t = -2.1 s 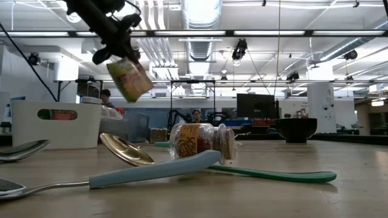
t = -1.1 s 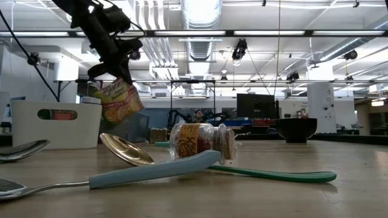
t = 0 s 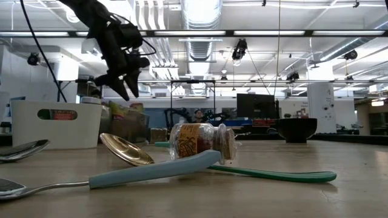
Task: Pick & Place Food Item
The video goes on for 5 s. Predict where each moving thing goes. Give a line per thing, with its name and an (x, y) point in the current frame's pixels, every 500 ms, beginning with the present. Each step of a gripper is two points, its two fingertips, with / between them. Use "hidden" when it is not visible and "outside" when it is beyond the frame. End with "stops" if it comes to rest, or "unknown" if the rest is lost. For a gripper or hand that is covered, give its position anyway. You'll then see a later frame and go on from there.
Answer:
teal-handled spoon: (167, 144) (167, 144) (167, 144) (167, 144) (167, 144) (167, 144) (171, 143) (188, 121) (204, 89) hidden hidden
robot's left gripper: (128, 100)/(137, 97) (127, 86)/(140, 75) (119, 62)/(127, 43) (93, 39)/(91, 2) (80, 32)/outside (79, 32)/outside (79, 32)/outside (78, 32)/outside (123, 20)/outside outside outside
robot's right gripper: outside outside/(192, 16) outside/(207, 33) (175, 58)/(191, 74) (170, 117)/(186, 120) (189, 151)/(199, 147) (208, 154)/(211, 153) (208, 137)/(212, 137) (199, 53)/(203, 56) outside outside

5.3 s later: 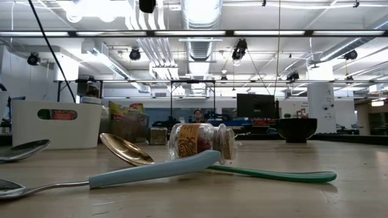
robot's left gripper: outside outside outside outside (2, 4)/outside outside outside outside outside outside outside

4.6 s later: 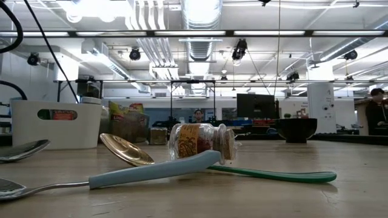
robot's left gripper: outside outside outside outside outside (20, 12)/outside outside (19, 2)/outside outside outside outside
robot's right gripper: outside outside outside (291, 15)/(301, 45) outside outside outside outside outside (364, 12)/(362, 22) outside

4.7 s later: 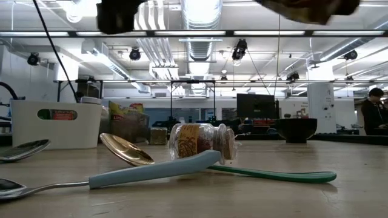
orange snack packet: (306, 3) hidden hidden hidden hidden hidden (131, 14) (81, 63) (78, 102) (82, 109) (80, 114)
robot's left gripper: outside outside outside outside outside outside (134, 9)/(134, 9) (87, 59)/(87, 59) (86, 99)/(86, 99) (93, 100)/(93, 100) (94, 107)/(94, 107)
robot's right gripper: (292, 3)/(294, 12) outside outside outside outside outside outside outside outside stops

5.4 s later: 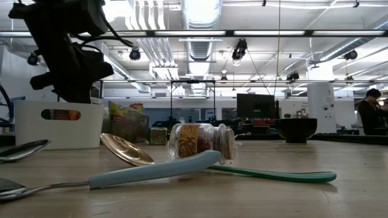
orange snack packet: (76, 119) (76, 119) (78, 110) (79, 106) stops
robot's left gripper: (89, 114)/(89, 114) (84, 116)/(90, 116) (83, 111)/(98, 107) (75, 95)/(93, 92) (83, 76)/(100, 69) (85, 54)/(96, 38) (93, 38)/(100, 11) (114, 10)/outside (116, 8)/outside stops
robot's right gripper: outside outside outside outside outside outside/(199, 42) (199, 66)/(208, 96) (209, 90)/(217, 105) (218, 122)/(225, 129) (207, 132)/(218, 140) (201, 145)/(214, 147)

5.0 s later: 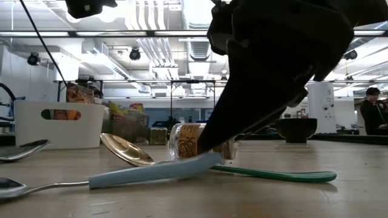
corked glass spice jar: (202, 144) (201, 143) (201, 142) (179, 33) hidden hidden hidden hidden hidden hidden hidden
robot's left gripper: (116, 7)/outside (116, 7)/outside (115, 7)/outside (114, 6)/outside outside outside outside outside outside outside outside
robot's right gripper: (201, 145)/(214, 147) (208, 148)/(213, 148) (208, 145)/(214, 146) (184, 28)/(190, 48) outside outside outside outside outside outside outside

